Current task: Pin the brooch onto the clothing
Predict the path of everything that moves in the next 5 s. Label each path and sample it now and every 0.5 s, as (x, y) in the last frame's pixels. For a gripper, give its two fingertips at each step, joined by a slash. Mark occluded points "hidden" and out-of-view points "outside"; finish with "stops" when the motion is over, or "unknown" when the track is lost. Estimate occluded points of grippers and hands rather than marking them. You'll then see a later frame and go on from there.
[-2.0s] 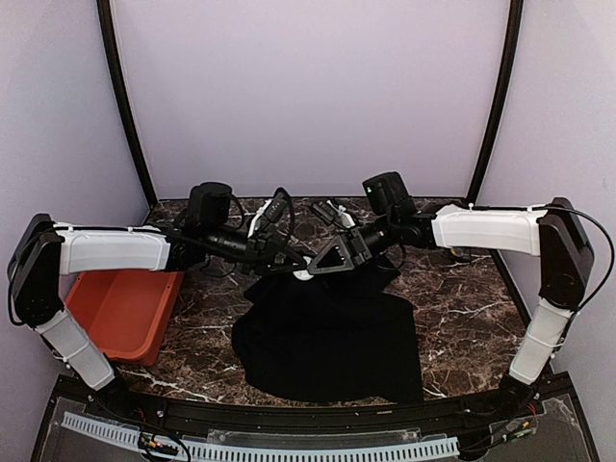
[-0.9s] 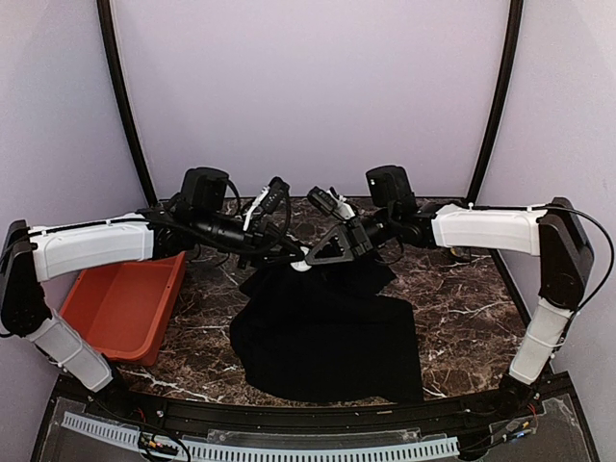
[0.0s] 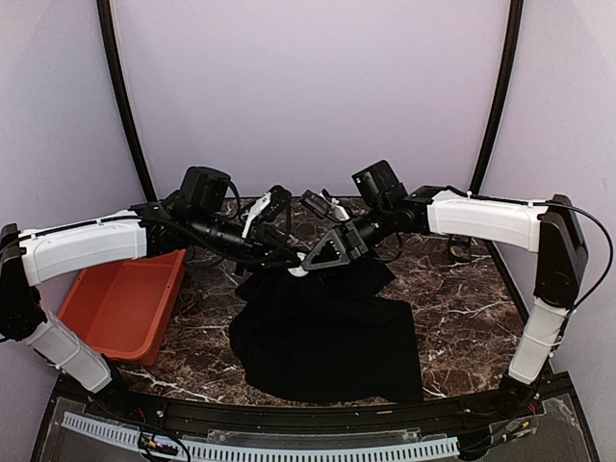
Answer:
black T-shirt: (326, 333) (327, 334) (327, 335) (327, 335) (330, 333) (333, 335) (335, 334) (359, 296) (367, 285) stops
round brooch: (298, 268) (301, 273) (301, 279) (294, 285) (289, 299) (301, 335) (309, 344) (325, 315) (330, 305) stops
robot's left gripper: (297, 258)/(297, 262) (293, 259)/(293, 271) (287, 255)/(289, 277) (271, 239)/(284, 272) (249, 224)/(271, 251) (249, 236)/(271, 261) (249, 235)/(271, 261) (253, 238)/(273, 263) (262, 223)/(287, 242) (308, 224)/(331, 232) (300, 255)/(326, 258)
robot's right gripper: (305, 266)/(305, 266) (307, 274)/(307, 274) (312, 279)/(312, 279) (304, 306)/(305, 304) (342, 262)/(349, 257) (326, 270)/(337, 266) (327, 279)/(328, 279) (378, 232)/(378, 232) (378, 228)/(392, 225) (395, 221)/(410, 218) (395, 223)/(411, 220)

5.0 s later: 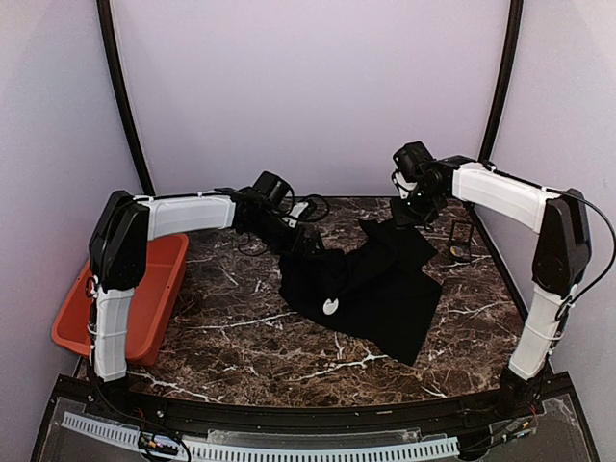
black T-shirt: (367, 286) (367, 286) (367, 286) (367, 286) (367, 286) (367, 286) (366, 286) (362, 284) (354, 287) (340, 290) (334, 291)
round brooch: (330, 305) (330, 305) (330, 305) (330, 305) (330, 305) (330, 305) (326, 299) (318, 294) (308, 304) (295, 305) (294, 312)
robot's left gripper: (300, 254)/(326, 257) (310, 248)/(331, 247) (311, 248)/(333, 248) (307, 236)/(322, 250) (306, 234)/(313, 253) (316, 246)/(320, 262) (324, 252)/(324, 253) (280, 185)/(281, 186) (228, 235)/(228, 235) (200, 264)/(200, 264) (194, 271)/(211, 278)
robot's right gripper: (395, 224)/(411, 221) (395, 225)/(410, 222) (394, 226)/(410, 223) (393, 227)/(409, 224) (392, 228)/(407, 225) (393, 224)/(409, 221) (392, 223)/(408, 221) (358, 227)/(373, 222) (354, 249)/(369, 243) (393, 267)/(409, 263) (364, 213)/(379, 210)

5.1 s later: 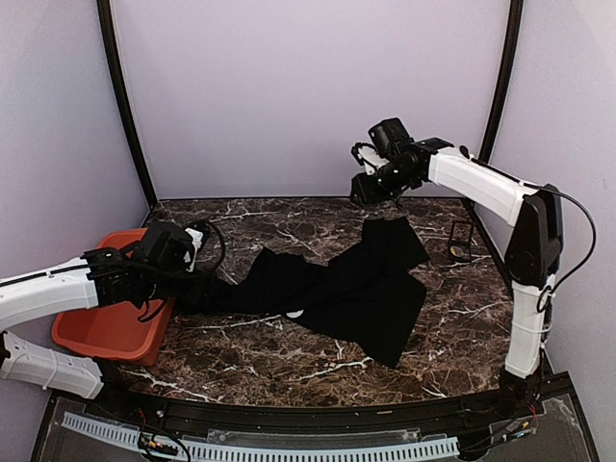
robot's left gripper: (191, 271)/(217, 281) (253, 215)/(285, 229) (288, 246)/(309, 257) (287, 254)/(304, 263) (295, 257)/(296, 257) (303, 226)/(303, 226) (319, 216)/(319, 217) (313, 237)/(313, 238) (309, 300)/(309, 301) (289, 305)/(289, 306) (271, 319)/(271, 321)
robot's right gripper: (354, 201)/(369, 197) (375, 254)/(390, 250) (390, 261)/(405, 258) (389, 261)/(404, 258) (388, 260)/(403, 257) (385, 255)/(400, 252) (370, 221)/(384, 204) (364, 238)/(366, 211) (338, 229)/(339, 200) (334, 261)/(334, 237) (348, 288)/(346, 268)

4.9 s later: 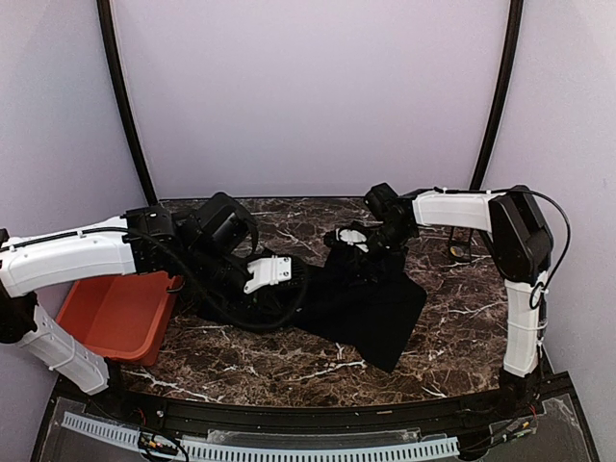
black T-shirt: (334, 299) (336, 302) (336, 302) (332, 283) (327, 259) (323, 283) (320, 295) (320, 295) (319, 291) (318, 280) (308, 292)
round brooch: (296, 310) hidden (292, 330) (302, 283) (316, 222) hidden hidden hidden hidden (327, 247) hidden
robot's left gripper: (279, 309)/(279, 311) (269, 329)/(269, 330) (272, 322)/(272, 323) (253, 284)/(254, 285) (239, 187)/(240, 188) (242, 247)/(243, 248) (237, 283)/(237, 284) (238, 285)/(238, 286) (227, 257)/(228, 258) (212, 197)/(213, 198) (219, 214)/(220, 215)
robot's right gripper: (346, 287)/(345, 266) (328, 273)/(324, 251) (326, 301)/(321, 286) (331, 264)/(331, 264) (355, 185)/(355, 185) (327, 262)/(327, 261) (306, 298)/(307, 292) (304, 289)/(304, 288) (317, 248)/(317, 248) (386, 188)/(386, 188) (381, 214)/(382, 211)

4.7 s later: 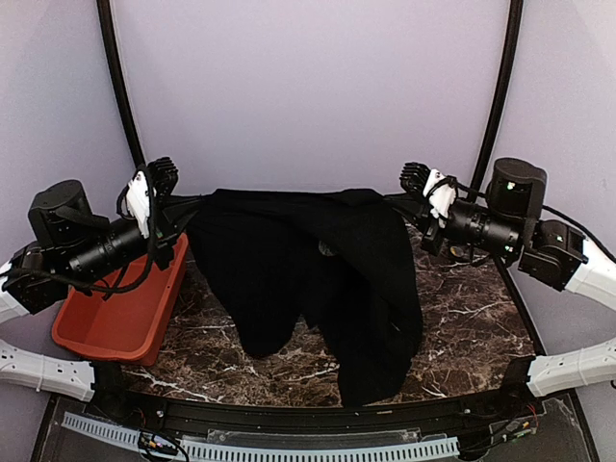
black T-shirt: (318, 276) (303, 300) (295, 319) (296, 324) (296, 325) (296, 325) (295, 314) (296, 274) (300, 276) (309, 293) (318, 310)
round brooch: (327, 247) hidden hidden hidden hidden hidden hidden (265, 278) (268, 282) (280, 289) (292, 295)
robot's left gripper: (203, 198)/(204, 199) (217, 213)/(218, 214) (223, 225)/(223, 227) (230, 254)/(230, 255) (228, 257)/(228, 258) (230, 259)/(230, 260) (216, 243)/(217, 245) (226, 182)/(226, 183) (213, 169)/(214, 171) (252, 224)/(252, 225) (265, 238)/(265, 239)
robot's right gripper: (386, 199)/(386, 199) (382, 211)/(386, 203) (326, 275)/(329, 248) (272, 275)/(265, 249) (274, 300)/(260, 278) (267, 295)/(258, 283) (272, 280)/(272, 280) (355, 150)/(355, 150) (373, 160)/(373, 160) (372, 211)/(372, 211) (366, 220)/(366, 220)

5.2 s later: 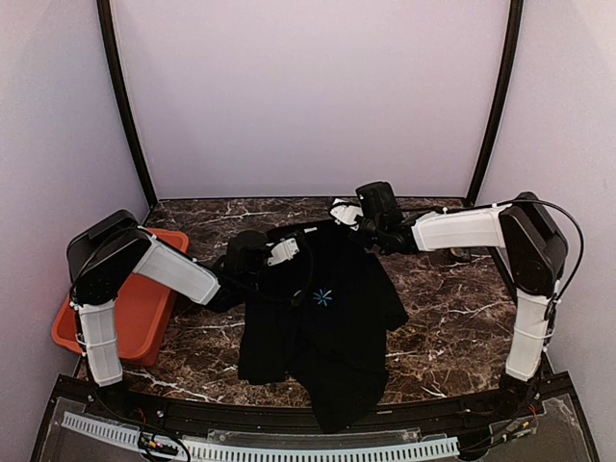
round brooch: (297, 297) (298, 294) (298, 292) (299, 292) (301, 292) (302, 292) (289, 281) hidden hidden hidden hidden
robot's left gripper: (260, 234)/(260, 235) (226, 222)/(234, 244) (230, 176)/(255, 203) (245, 254)/(269, 275) (259, 269)/(281, 282) (266, 282)/(267, 282) (232, 249)/(232, 250) (221, 229)/(247, 250) (282, 228)/(305, 260) (295, 267)/(314, 304) (294, 267)/(314, 304)
robot's right gripper: (360, 217)/(360, 217) (369, 225)/(383, 204) (367, 269)/(382, 248) (368, 301)/(382, 282) (371, 307)/(384, 290) (380, 298)/(383, 295) (410, 310)/(413, 307) (404, 284)/(418, 269) (425, 232)/(444, 223) (447, 242)/(466, 237) (448, 244)/(468, 241)

